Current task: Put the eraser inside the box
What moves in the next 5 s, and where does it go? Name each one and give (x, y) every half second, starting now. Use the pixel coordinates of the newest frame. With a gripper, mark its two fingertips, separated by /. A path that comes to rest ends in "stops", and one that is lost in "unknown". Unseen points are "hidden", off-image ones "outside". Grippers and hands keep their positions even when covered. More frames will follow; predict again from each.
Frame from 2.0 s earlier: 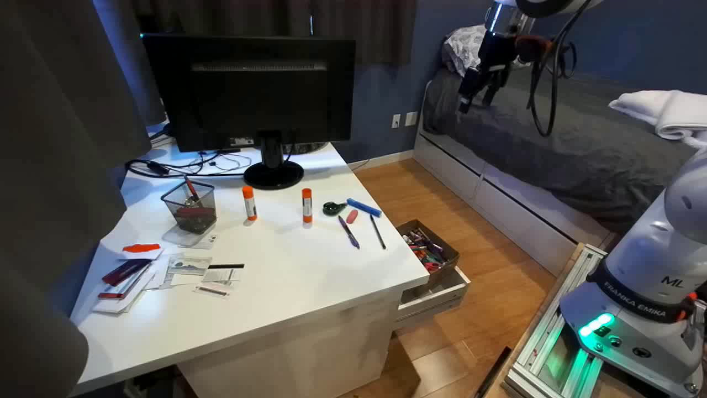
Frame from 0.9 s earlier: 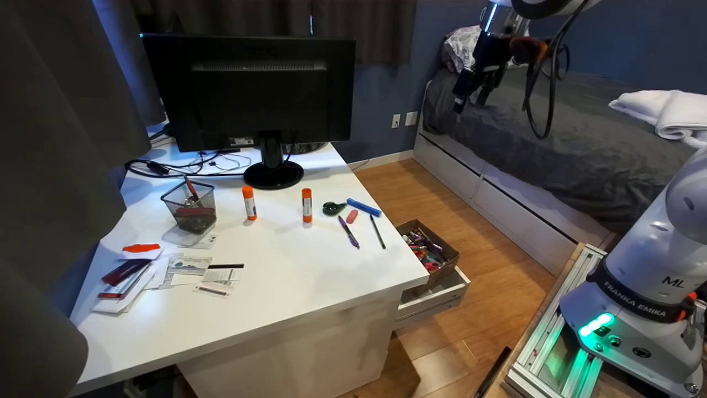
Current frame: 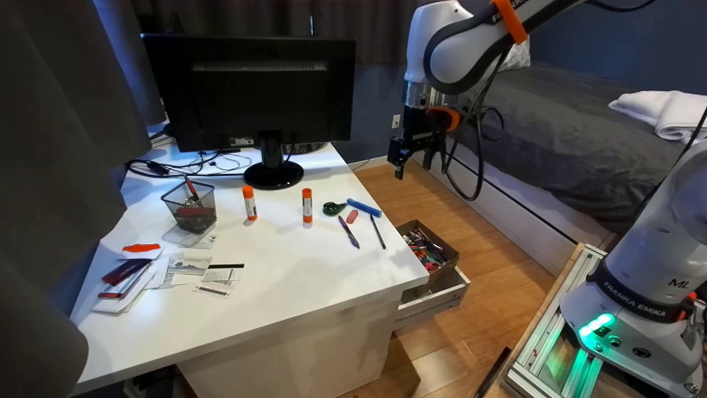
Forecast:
gripper: (426, 168)/(400, 177) (418, 176)/(393, 185) (408, 191)/(378, 192) (400, 202)/(368, 199) (398, 206)/(367, 200) (399, 209)/(369, 204) (390, 211)/(362, 205) (380, 214)/(355, 207) (372, 217)/(353, 213) (365, 215)/(362, 214) (366, 212)/(365, 211)

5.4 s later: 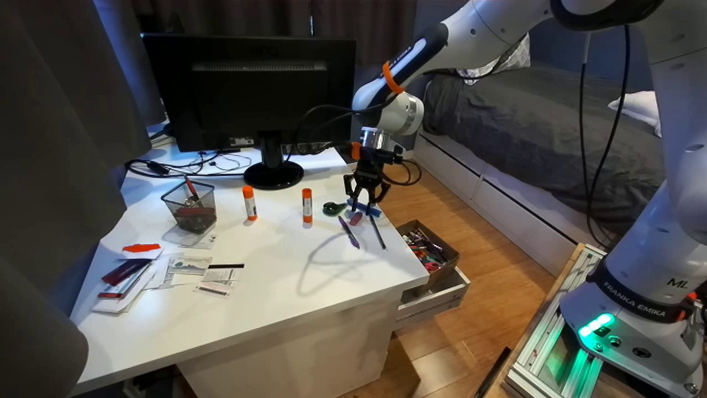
pink eraser: (356, 218) (356, 218) (357, 218) (359, 219) (360, 216) (371, 200) (410, 194) (443, 198) (438, 203) (425, 224) (418, 231)
gripper: (368, 214)/(356, 211) (375, 217)/(350, 210) (376, 222)/(352, 216) (369, 223)/(356, 220) (366, 221)/(359, 219) (373, 198)/(366, 196) (419, 194)/(412, 192) (448, 201)/(441, 199) (445, 204)/(438, 203) (431, 226)/(425, 224) (423, 232)/(418, 231)

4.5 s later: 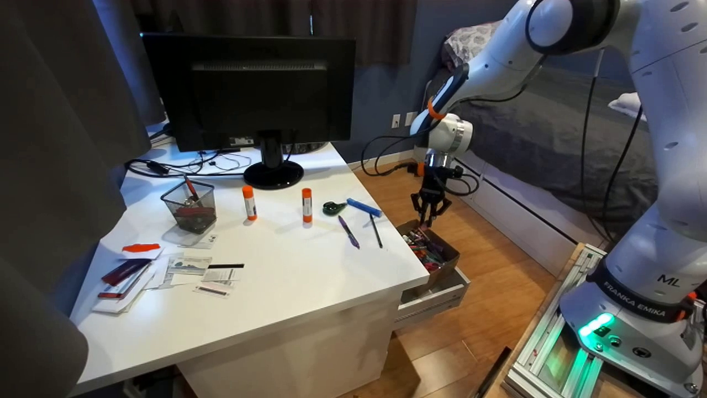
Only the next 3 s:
pink eraser: (424, 226) (417, 232) (415, 242) stops
gripper: (430, 227)/(424, 225) (423, 232)/(417, 231) (421, 242)/(415, 240) (418, 247)/(413, 245) (420, 244)/(407, 240) (437, 219)/(414, 214) (468, 203)/(442, 201)

